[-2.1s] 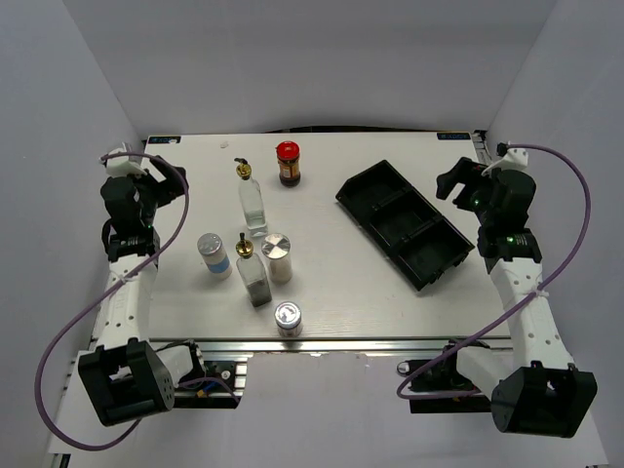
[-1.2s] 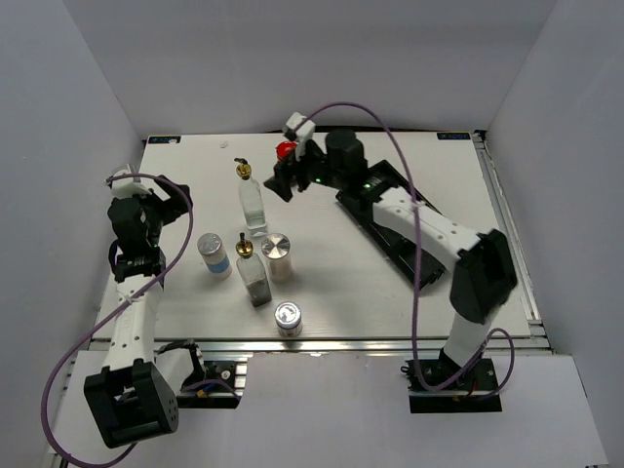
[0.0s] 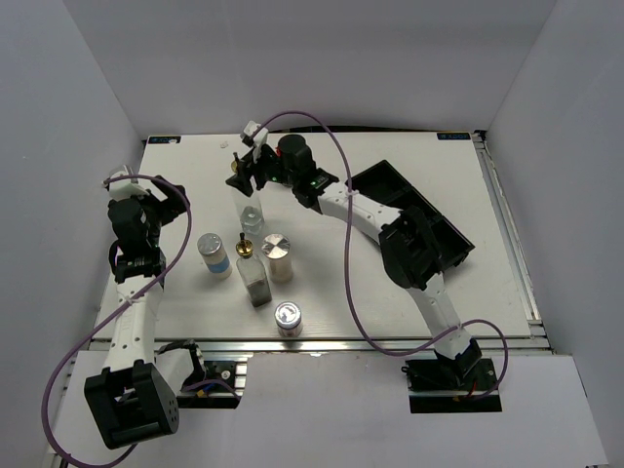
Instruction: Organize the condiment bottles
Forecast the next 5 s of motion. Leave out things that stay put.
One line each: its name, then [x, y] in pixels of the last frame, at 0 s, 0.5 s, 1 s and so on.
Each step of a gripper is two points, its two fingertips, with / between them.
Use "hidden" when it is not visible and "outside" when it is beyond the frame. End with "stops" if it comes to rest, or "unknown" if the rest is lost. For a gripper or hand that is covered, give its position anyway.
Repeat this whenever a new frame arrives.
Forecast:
clear glass bottle with gold spout: [248, 197] [267, 186] [319, 161] [372, 141] [383, 159] [384, 167] stops
robot's left gripper: [152, 200]/[181, 187] [150, 203]/[178, 189] [149, 205]/[177, 189] [154, 206]/[182, 191] [158, 207]/[185, 192] [160, 206]/[187, 192] [160, 206]/[187, 192] [159, 206]/[186, 191] [183, 193]/[211, 179] [201, 193]/[230, 183] [201, 194]/[230, 184]
robot's right gripper: [226, 181]/[237, 163] [236, 173]/[242, 164] [327, 103]/[337, 95] [356, 110]/[365, 104] [369, 125]/[378, 119] [369, 139]/[378, 134] [368, 134]/[393, 120] [386, 124]/[414, 110] [332, 165]/[350, 133] [275, 260]/[274, 224] [246, 274]/[247, 243]

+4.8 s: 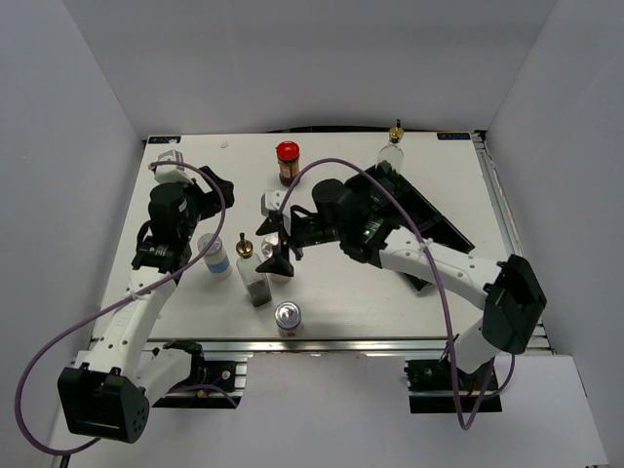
glass bottle with dark contents: [253, 274] [253, 274] [253, 273] [262, 230] [285, 187] [332, 155] [356, 159] [365, 164] [367, 168] stops
robot's left gripper: [201, 194]/[230, 183] [200, 196]/[229, 186] [198, 197]/[227, 187] [191, 198]/[221, 187] [185, 199]/[216, 187] [186, 199]/[217, 187] [189, 199]/[220, 187] [194, 197]/[224, 186] [198, 197]/[227, 186] [199, 195]/[229, 185] [206, 184]/[236, 175]
robot's right gripper: [254, 269]/[254, 235] [235, 275]/[238, 250] [230, 260]/[232, 248] [229, 224]/[234, 213] [273, 161]/[281, 153] [318, 123]/[328, 115] [342, 125]/[352, 117] [352, 136]/[362, 128] [359, 149]/[370, 144] [357, 142]/[383, 132] [371, 142]/[402, 136]

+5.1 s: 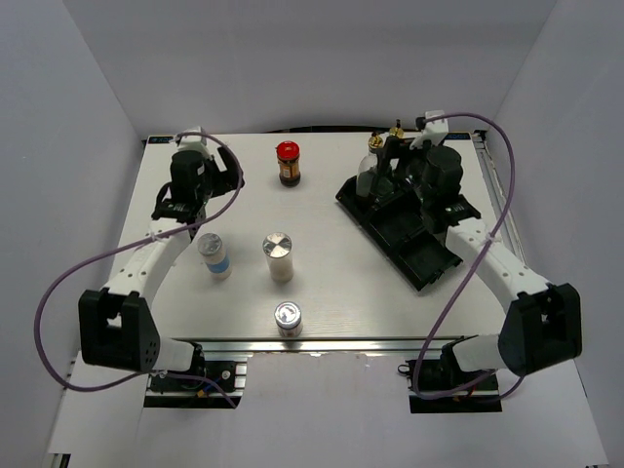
red-lidded sauce jar: [289, 164] [289, 164] [289, 164] [290, 161] [285, 171] [344, 181] [384, 198] [409, 196] [411, 198] [411, 200] [410, 203]
robot's left gripper: [212, 179]/[241, 171] [268, 162]/[295, 169] [272, 159]/[299, 165] [281, 150]/[302, 155] [276, 159]/[299, 164] [334, 158]/[357, 176] [381, 188]/[400, 208] [411, 176]/[430, 193] [408, 181]/[427, 197] [408, 181]/[428, 196] [404, 189]/[425, 204]
robot's right gripper: [378, 148]/[410, 144] [401, 175]/[433, 180] [415, 185]/[447, 192] [416, 193]/[448, 199] [425, 202]/[457, 213] [473, 215]/[501, 236] [476, 220]/[504, 242] [478, 221]/[505, 243] [475, 219]/[502, 240] [471, 221]/[499, 241] [470, 224]/[498, 244]

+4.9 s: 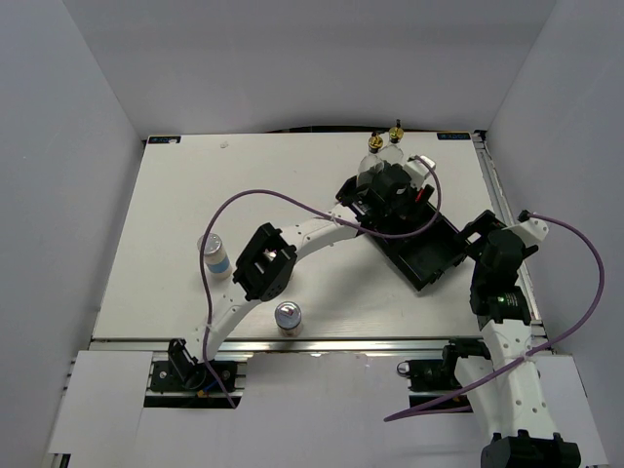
small white-lidded jar: [288, 319] [288, 319] [288, 319] [288, 319] [288, 319] [288, 319] [287, 317] [287, 314] hidden [388, 236] [389, 217]
robot's left gripper: [404, 188]/[424, 203] [405, 182]/[430, 199] [411, 179]/[438, 202] [322, 224]/[354, 238] [282, 284]/[314, 292] [276, 310]/[307, 319] [271, 314]/[300, 326] [277, 310]/[300, 320] [340, 247]/[362, 260] [382, 223]/[402, 239] [377, 209]/[396, 222]
robot's right gripper: [470, 224]/[498, 244] [468, 225]/[496, 244] [467, 223]/[495, 241] [459, 220]/[488, 237] stops

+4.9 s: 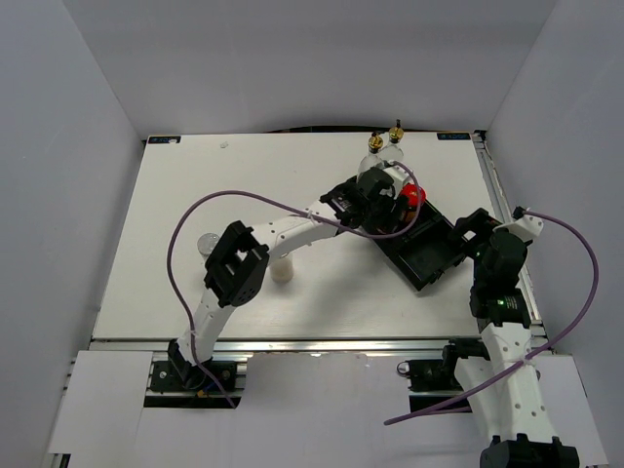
silver-lidded beige shaker: [278, 257] [278, 257] [278, 257] [278, 257] [278, 257] [276, 259] [290, 255] [381, 206] [457, 215] [446, 227] [443, 232]
robot's left gripper: [378, 209]/[397, 222] [380, 212]/[401, 229] [376, 198]/[400, 218] [261, 203]/[297, 204] [179, 217]/[208, 195] [170, 231]/[196, 208] [172, 239]/[198, 216] [174, 236]/[201, 214] [177, 235]/[203, 214] stops
robot's right gripper: [461, 219]/[489, 235] [459, 219]/[488, 235] [443, 218]/[473, 228] [344, 253]/[365, 231] [296, 273]/[308, 247] [267, 265]/[277, 240] [273, 260]/[285, 239] [354, 198]/[383, 191] [449, 201]/[479, 210] [439, 215]/[466, 224] [434, 217]/[461, 226]

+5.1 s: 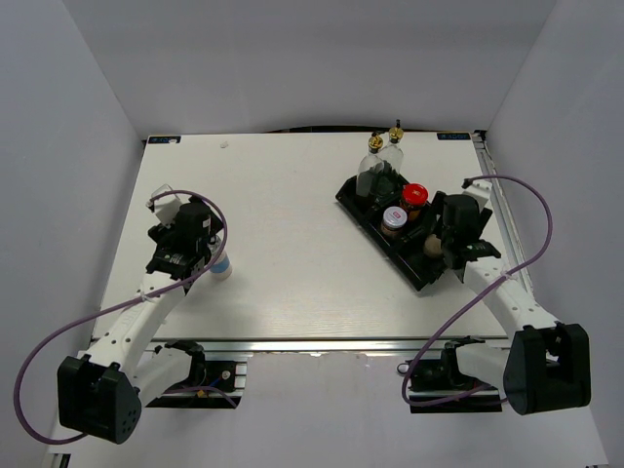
blue-labelled white shaker: [215, 256] [215, 256] [215, 256] [215, 256] [219, 252] [251, 238] [359, 232] [403, 236] [419, 243] [428, 248] [428, 248]
robot's left gripper: [180, 237]/[207, 217] [180, 236]/[207, 215] [191, 240]/[218, 220] [194, 247]/[220, 228] [201, 251]/[225, 239] [217, 240]/[240, 231] [355, 211]/[375, 225] [419, 212]/[434, 230] [424, 229]/[438, 247] [414, 218]/[436, 243] [240, 174]/[275, 172]
robot's right gripper: [433, 216]/[462, 226] [438, 209]/[469, 221] [442, 206]/[473, 218] [450, 207]/[481, 221] [457, 209]/[487, 226] [473, 212]/[503, 232] [491, 222]/[518, 248] [494, 225]/[520, 251] [493, 225]/[519, 250] [486, 225]/[514, 248] [479, 224]/[508, 245]

